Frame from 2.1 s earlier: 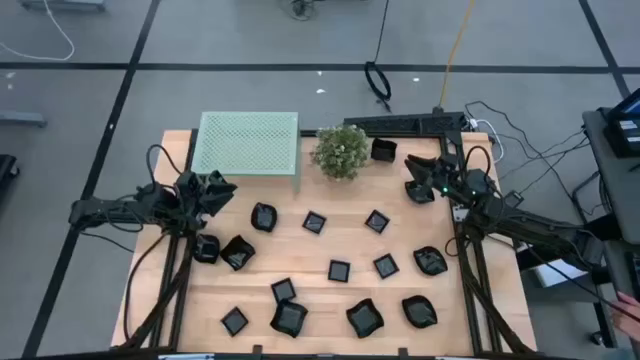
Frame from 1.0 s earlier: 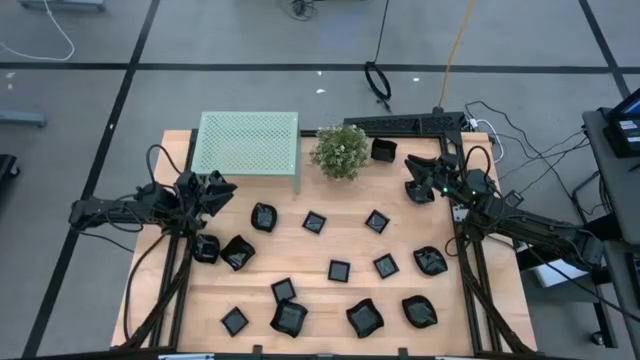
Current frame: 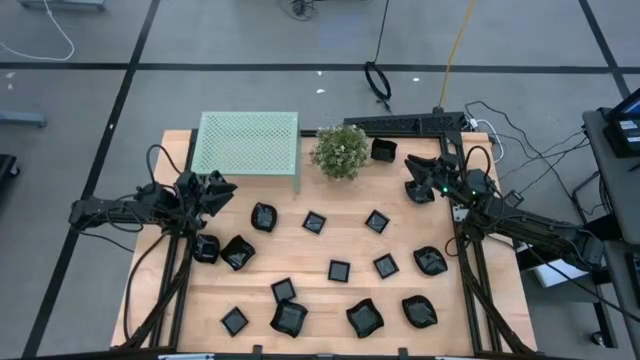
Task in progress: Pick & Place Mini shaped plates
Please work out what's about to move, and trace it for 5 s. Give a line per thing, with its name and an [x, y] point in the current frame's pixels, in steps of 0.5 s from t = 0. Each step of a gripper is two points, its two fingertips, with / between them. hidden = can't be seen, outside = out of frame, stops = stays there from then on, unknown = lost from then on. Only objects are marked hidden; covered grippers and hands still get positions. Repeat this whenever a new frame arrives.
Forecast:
robot's left gripper: [237, 188]/[233, 196] [237, 188]/[233, 196] [237, 188]/[233, 196] [237, 188]/[233, 196] [237, 188]/[233, 196] [236, 184]/[231, 192] [234, 183]/[229, 190] [241, 185]/[237, 192] [263, 210]/[262, 219] [274, 229]/[271, 240] [265, 227]/[263, 236]

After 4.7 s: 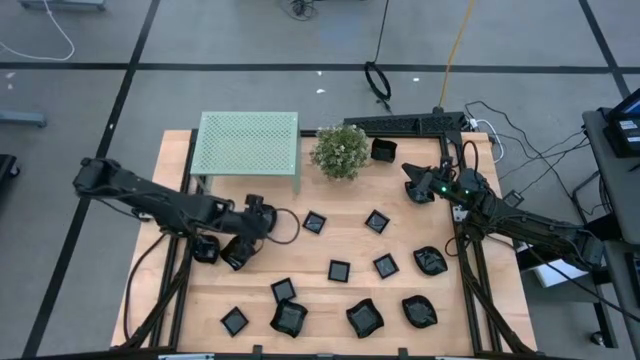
black leaf-shaped mini plate: [264, 217] [264, 217] [266, 218] [281, 211] [293, 184] [253, 155] [223, 139] [214, 137] stops
robot's left gripper: [268, 225]/[266, 234] [264, 226]/[262, 235] [263, 230]/[263, 231] [281, 237]/[281, 238] [294, 181]/[294, 181] [250, 145]/[251, 146] [227, 143]/[228, 144] [224, 142]/[227, 145] [233, 139]/[241, 149] [264, 194]/[269, 201] [243, 247]/[251, 253]

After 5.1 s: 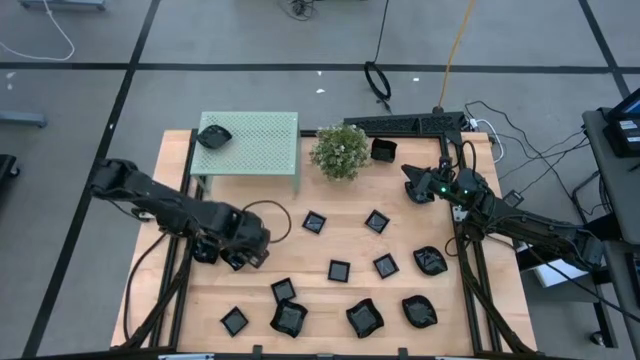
black wavy mini plate: [237, 253] [237, 253] [242, 245] [245, 222] [245, 169] [249, 142] [249, 138] [249, 138] [249, 138] hidden hidden
robot's left gripper: [241, 250]/[249, 256] [240, 254]/[248, 261] [252, 262]/[252, 262] [276, 235]/[276, 236] [278, 156]/[278, 156] [260, 144]/[261, 144] [256, 146]/[256, 147] [255, 145]/[257, 150] [259, 138]/[263, 148] [291, 170]/[296, 177] [263, 233]/[268, 241]

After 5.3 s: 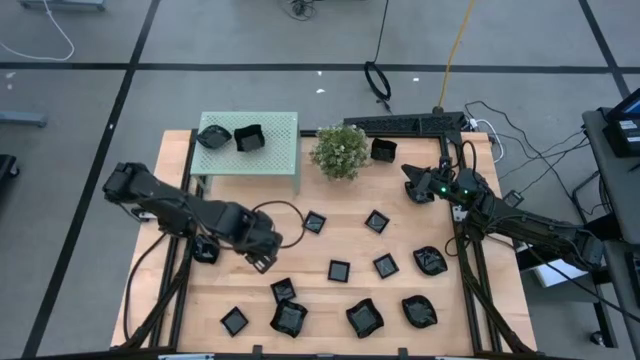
black square mini plate: [314, 222] [314, 222] [314, 222] [313, 221] [312, 220] [317, 218] [303, 184] [289, 150] [286, 147] [282, 143] [282, 143]
robot's left gripper: [249, 247]/[256, 253] [290, 226]/[292, 235] [314, 220]/[314, 228] [316, 226]/[316, 235] [314, 219]/[315, 227] [323, 224]/[323, 225] [327, 181]/[327, 181] [295, 154]/[296, 155] [288, 146]/[288, 146] [289, 147]/[289, 148] [288, 146]/[292, 150]

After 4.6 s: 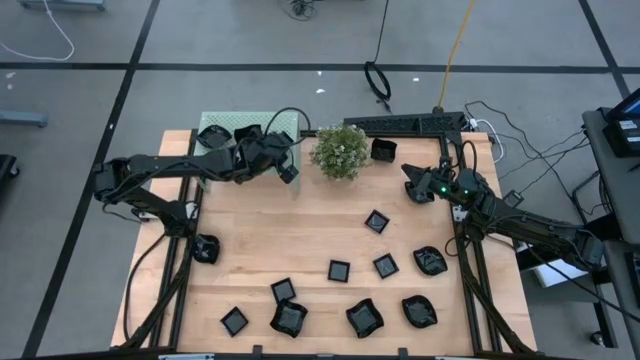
black square mini plate: [283, 290] [283, 290] [283, 290] [283, 290] [283, 290] hidden hidden hidden [283, 290] [286, 286] [292, 273]
robot's left gripper: [289, 147]/[289, 148] [289, 145]/[294, 150] [307, 159]/[313, 168] [314, 190]/[319, 197] [336, 197]/[341, 205] [335, 247]/[340, 257] [307, 279]/[313, 294] [276, 275]/[285, 286] [272, 274]/[281, 285] [278, 274]/[286, 284] [290, 267]/[290, 267]

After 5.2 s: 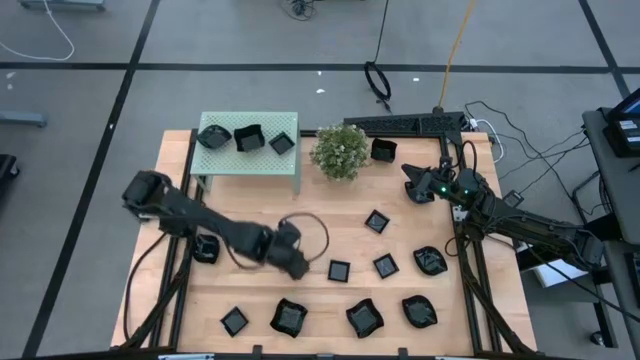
black square mini plate: [296, 265] [295, 267] [295, 267] [294, 267] [291, 271] [290, 276] [290, 276] [290, 276] [295, 270] [295, 219] [294, 167]
robot's left gripper: [296, 251]/[296, 251] [299, 238]/[300, 240] [291, 263]/[289, 270] [295, 272]/[290, 278] [293, 278]/[288, 284] [291, 283]/[286, 289] [286, 286]/[281, 293] [286, 278]/[283, 283] [292, 277]/[292, 277] [315, 244]/[315, 244] [307, 179]/[308, 180]

